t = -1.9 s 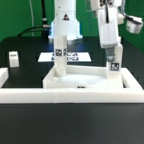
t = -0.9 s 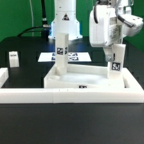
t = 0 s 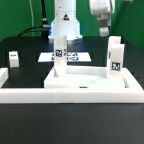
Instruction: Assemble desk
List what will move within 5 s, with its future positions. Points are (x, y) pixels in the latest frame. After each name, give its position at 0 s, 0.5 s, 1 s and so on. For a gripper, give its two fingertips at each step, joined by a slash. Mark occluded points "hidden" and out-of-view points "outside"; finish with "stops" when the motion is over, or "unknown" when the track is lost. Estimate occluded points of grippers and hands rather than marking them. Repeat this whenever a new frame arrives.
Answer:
gripper: (109, 37)/(107, 39) (105, 33)/(103, 34) (84, 24)/(86, 23) (74, 22)/(83, 19) (45, 24)/(62, 21) (34, 26)/(55, 22) (16, 42)/(37, 39) (13, 45)/(33, 42) (6, 54)/(26, 51) (6, 52)/(25, 49) (4, 53)/(24, 50)

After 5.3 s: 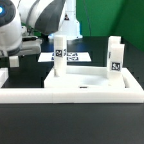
white desk leg: (14, 59) (13, 59) (12, 58) (10, 52) (10, 42) (15, 39) (23, 31) (40, 29) (45, 30) (44, 32) (41, 32)
gripper: (1, 59)/(20, 57) (5, 60)/(17, 58) (7, 59)/(15, 58) (5, 51)/(14, 50) (1, 43)/(10, 42) (14, 28)/(25, 28) (8, 25)/(20, 26) (44, 14)/(57, 15) (43, 15)/(56, 16) (39, 21)/(51, 22) (40, 20)/(53, 20)

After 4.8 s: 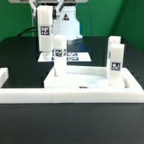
white desk leg: (46, 32) (33, 33) (47, 40) (52, 51) (51, 60) (53, 61) (55, 61) (55, 61) (55, 61) (55, 61) (57, 62)
white desk leg: (116, 65) (116, 65) (116, 65) (116, 65) (115, 65) (118, 65) (121, 64) stops
white desk top: (85, 80) (85, 80) (85, 80) (85, 80) (84, 80) (86, 80) (88, 80) stops
gripper: (40, 19)/(53, 19) (29, 20)/(41, 20) (39, 25)/(51, 25) (46, 39)/(58, 39) (45, 49)/(57, 48) (48, 50)/(60, 49) (45, 50)/(64, 49) (42, 50)/(67, 48) (43, 43)/(68, 39) (49, 51)/(73, 45) (44, 52)/(68, 47)

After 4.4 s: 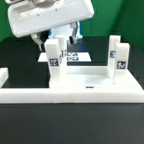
white desk leg: (55, 61) (56, 62) (58, 62) (59, 63) (56, 62) (54, 62) (63, 62) (58, 61) stops
gripper: (46, 50)/(70, 44) (49, 52)/(73, 46) (43, 49)/(68, 45) (44, 53)/(70, 48) (45, 56)/(68, 52) (50, 54)/(59, 54) (65, 54)/(68, 56) (63, 54)/(70, 57) (53, 56)/(73, 55) (49, 49)/(70, 47) (53, 49)/(64, 49)

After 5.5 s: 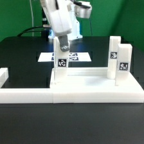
white desk leg: (62, 62) (63, 62) (63, 62) (62, 62) (58, 62) (59, 63) (59, 63) (60, 63) (62, 63) (63, 62) (62, 62)
gripper: (64, 49)/(65, 51) (58, 51)/(71, 52) (51, 52)/(75, 50) (56, 51)/(74, 49) (51, 50)/(63, 50) (56, 49)/(58, 51) (53, 51)/(65, 52) (50, 52)/(73, 50) (52, 51)/(74, 49) (58, 50)/(60, 50) (59, 50)/(59, 50)

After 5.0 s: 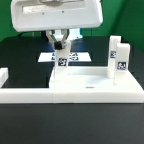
white desk leg: (62, 62) (61, 61) (60, 61) (60, 61) (61, 61) (60, 62) (60, 63) (60, 63) (60, 63) (60, 63) (59, 63)
gripper: (59, 50)/(59, 50) (51, 50)/(67, 49) (55, 49)/(81, 47) (50, 51)/(74, 50) (55, 51)/(67, 51) (58, 51)/(66, 53) (58, 52)/(60, 54) (58, 53)/(76, 55) (43, 54)/(69, 53) (45, 55)/(64, 54) (52, 55)/(63, 55)

